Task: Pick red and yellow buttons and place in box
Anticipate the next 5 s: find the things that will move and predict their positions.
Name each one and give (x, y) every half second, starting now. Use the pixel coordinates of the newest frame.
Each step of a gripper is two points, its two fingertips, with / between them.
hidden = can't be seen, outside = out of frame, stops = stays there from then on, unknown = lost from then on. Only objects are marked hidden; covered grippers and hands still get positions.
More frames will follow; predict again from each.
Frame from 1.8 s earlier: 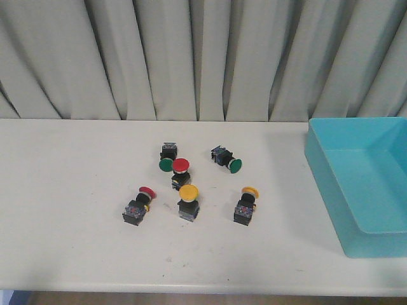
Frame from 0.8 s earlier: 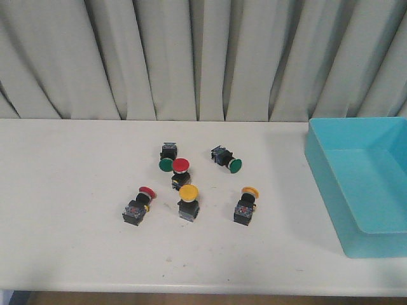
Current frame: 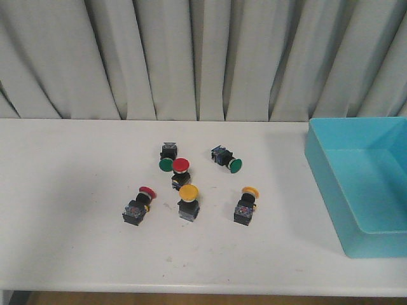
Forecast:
red push button: (181, 174) (181, 174) (181, 174) (181, 174) (181, 174) (181, 174) (181, 174) (213, 121) (245, 97) (269, 121) (286, 129)
robot's left gripper: outside outside (40, 41)/(85, 47) (168, 106)/(197, 111) (172, 147)/(198, 153) (172, 161)/(198, 167) (179, 168)/(192, 171) (192, 125)/(206, 126) (241, 85)/(257, 84) (268, 105)/(285, 105) (286, 113)/(304, 113)
robot's right gripper: outside outside (396, 109)/outside (369, 132)/outside (318, 160)/(356, 155) (317, 160)/(355, 156) (317, 161)/(355, 158) (314, 163)/(350, 156) (269, 156)/(301, 133) (267, 148)/(299, 125) (273, 140)/(292, 127)

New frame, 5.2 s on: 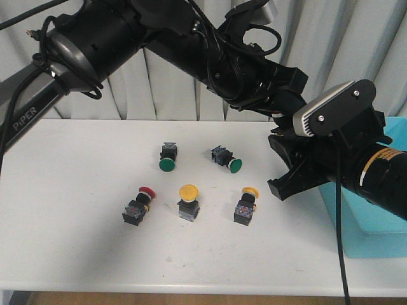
red push button: (286, 130) (286, 131) (350, 95) (350, 131) (349, 168) (349, 184) stops
robot's left gripper: (287, 114)/(305, 114) (288, 107)/(316, 113) outside outside (105, 22)/(132, 38) (106, 20)/(133, 36) (110, 16)/(138, 31) (161, 66)/(183, 77) (182, 134)/(208, 145) (185, 165)/(210, 175) (184, 185)/(208, 196)
robot's right gripper: (274, 141)/(292, 128) (274, 143)/(292, 130) (333, 109)/(355, 103) (365, 155)/(383, 156) (346, 184)/(362, 185) (346, 174)/(366, 174) (381, 90)/outside outside (375, 108)/outside (374, 106)/outside (373, 107)/(406, 99)

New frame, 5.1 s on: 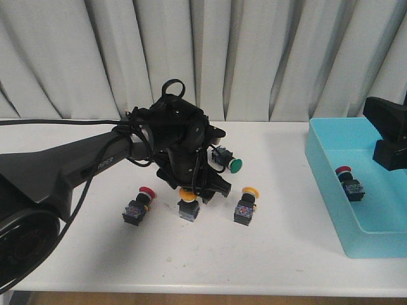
yellow push button: (188, 203) (188, 203) (188, 203) (216, 188) (245, 172) (273, 156) (278, 150) (311, 129) (389, 122) (389, 160) (380, 180)
robot's left gripper: (184, 188)/(207, 199) (182, 191)/(202, 199) (184, 194)/(198, 200) (211, 136)/(227, 143) (248, 138)/(263, 143) (272, 143)/(288, 145) (271, 127)/(286, 133) (239, 112)/(260, 128) (117, 19)/(117, 20) (118, 23)/(118, 23) (120, 27)/(120, 27)
robot's right gripper: (372, 107)/(406, 99) (372, 108)/(405, 100) (369, 110)/(402, 101) (295, 150)/(318, 135) (262, 173)/(286, 144) (263, 169)/(287, 142) (268, 153)/(281, 139) (301, 138)/(315, 127) (372, 126)/(388, 125) (377, 162)/(390, 164) (368, 184)/(381, 185)

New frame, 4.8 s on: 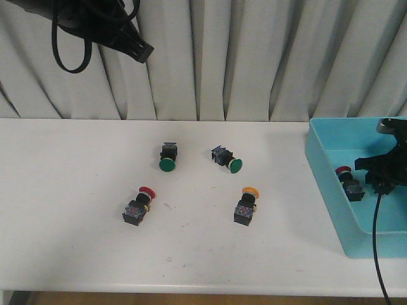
robot's left gripper: (120, 26)/(120, 26) (124, 33)/(124, 33) (125, 32)/(125, 32) (125, 31)/(125, 31) (132, 32)/(132, 32) (132, 32)/(132, 32) (76, 22)/(76, 22) outside outside outside outside
robot's right gripper: (371, 179)/(383, 180) (365, 180)/(388, 182) (397, 77)/outside outside outside outside outside outside outside outside outside

